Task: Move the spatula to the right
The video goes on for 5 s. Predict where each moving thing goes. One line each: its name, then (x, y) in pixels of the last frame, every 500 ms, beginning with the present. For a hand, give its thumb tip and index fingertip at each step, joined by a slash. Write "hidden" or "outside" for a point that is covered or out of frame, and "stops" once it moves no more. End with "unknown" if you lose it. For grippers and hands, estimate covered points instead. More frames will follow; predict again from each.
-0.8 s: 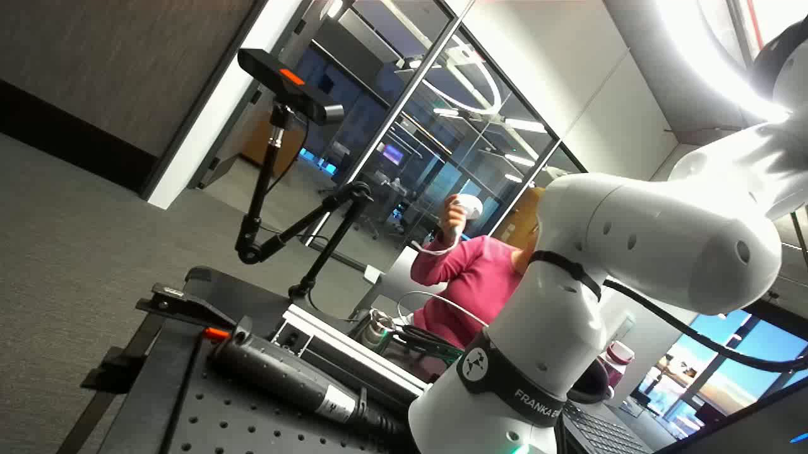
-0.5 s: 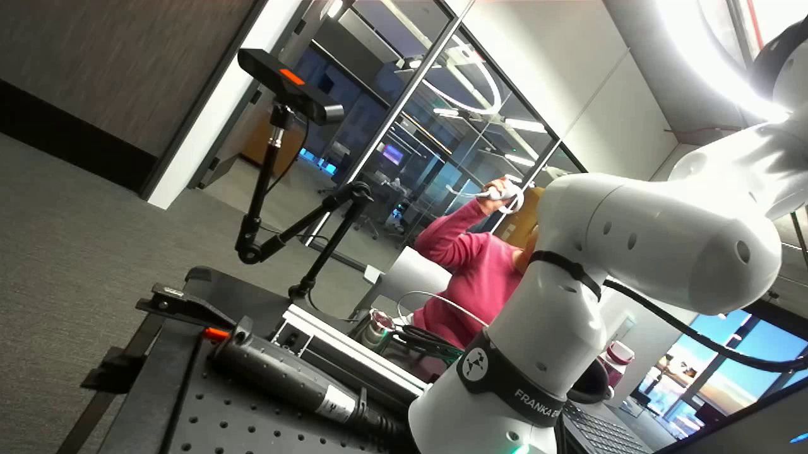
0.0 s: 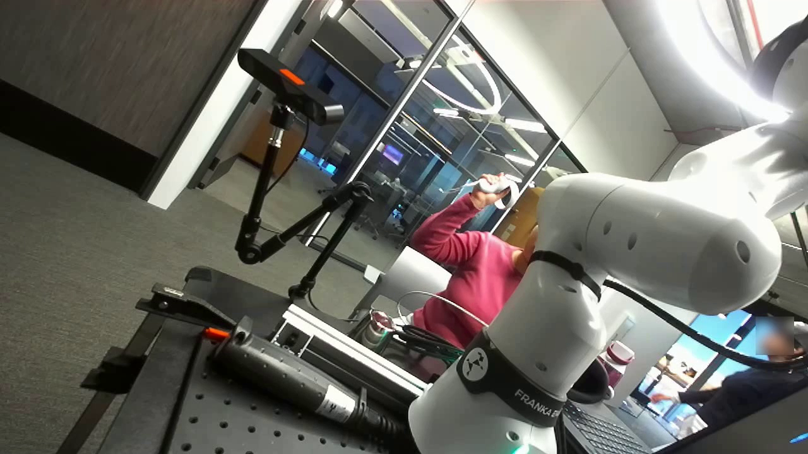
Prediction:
white VR controller: (500, 189) (493, 188) (495, 186) (503, 187) (507, 189) (509, 191) (510, 182) (491, 173) (473, 172) (466, 166) (473, 156)
operator's hand: (506, 192)/(496, 178) (497, 190)/(488, 174) (497, 189)/(488, 171) (505, 191)/(495, 171) (510, 194)/(498, 173) (511, 196)/(500, 175) (511, 187)/(501, 166) (492, 179)/(488, 155) (475, 179)/(472, 153) (469, 171)/(462, 146) (477, 160)/(467, 135)

